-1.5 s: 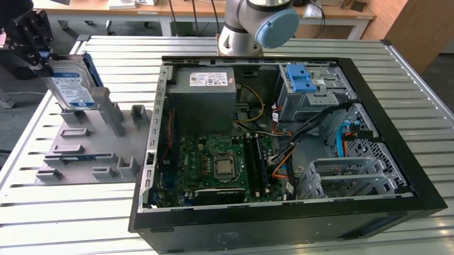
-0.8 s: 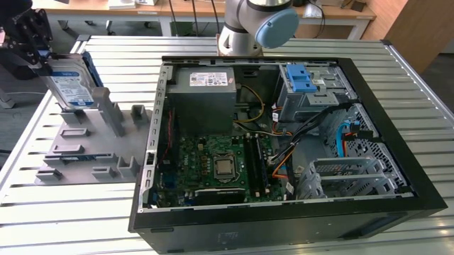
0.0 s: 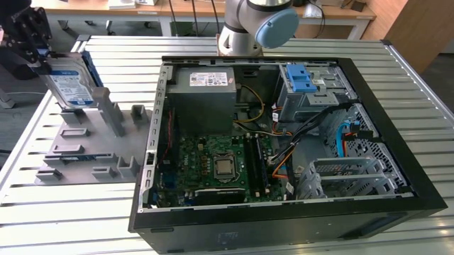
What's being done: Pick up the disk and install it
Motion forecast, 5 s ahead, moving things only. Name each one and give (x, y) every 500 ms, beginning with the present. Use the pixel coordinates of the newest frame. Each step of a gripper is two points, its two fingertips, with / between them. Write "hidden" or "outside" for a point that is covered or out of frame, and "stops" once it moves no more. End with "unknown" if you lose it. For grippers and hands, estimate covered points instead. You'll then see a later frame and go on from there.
gripper: (54, 69)/(49, 77) (54, 68)/(48, 76) (53, 68)/(48, 76) (53, 67)/(47, 75) (52, 66)/(47, 74) (52, 65)/(46, 74) (51, 64)/(46, 73) (51, 64)/(45, 72) stops

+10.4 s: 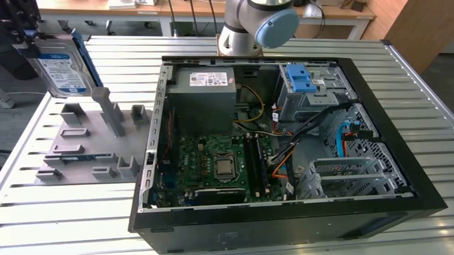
hard drive in blue caddy: (65, 67) (64, 66) (64, 65) (63, 64) (63, 63) (62, 61) (62, 59) (61, 58) (60, 56) stops
gripper: (43, 53)/(37, 61) (43, 52)/(37, 60) (42, 51)/(36, 59) (42, 50)/(35, 58) (41, 48)/(34, 56) (39, 46)/(32, 54) (38, 44)/(31, 52) (37, 43)/(30, 51) (36, 42)/(30, 50) stops

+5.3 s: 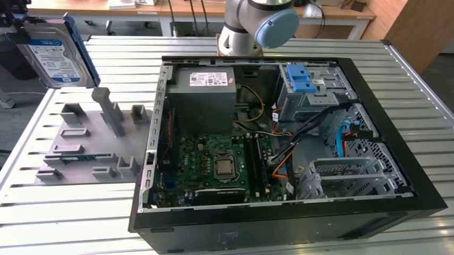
hard drive in blue caddy: (59, 54) (58, 53) (58, 52) (57, 50) (56, 48) (54, 46) (53, 43) (52, 41) (51, 39) (50, 36) (49, 34)
gripper: (34, 39)/(28, 47) (34, 38)/(27, 46) (33, 37)/(26, 45) (32, 35)/(25, 43) (30, 32)/(23, 40) (29, 30)/(21, 38) (27, 28)/(20, 36) (26, 25)/(18, 33) (24, 23)/(16, 31) (22, 20)/(14, 28) (20, 18)/(12, 25)

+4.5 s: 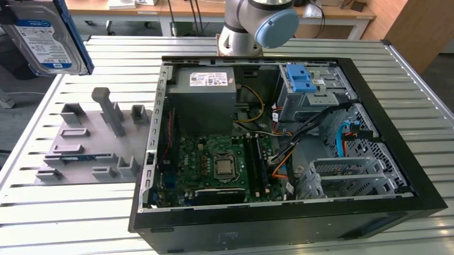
hard drive in blue caddy: (50, 36) (49, 34) (48, 32) (46, 29) (45, 26) (44, 25) (43, 23) (42, 21) (40, 18) (39, 15) (37, 10)
gripper: (22, 20)/(14, 28) (20, 18)/(12, 25) (19, 15)/(11, 23) (17, 12)/(8, 20) (15, 9)/(6, 17) (14, 8)/(5, 15) (13, 6)/(4, 14) (12, 4)/(3, 12) (9, 0)/(0, 8) outside outside

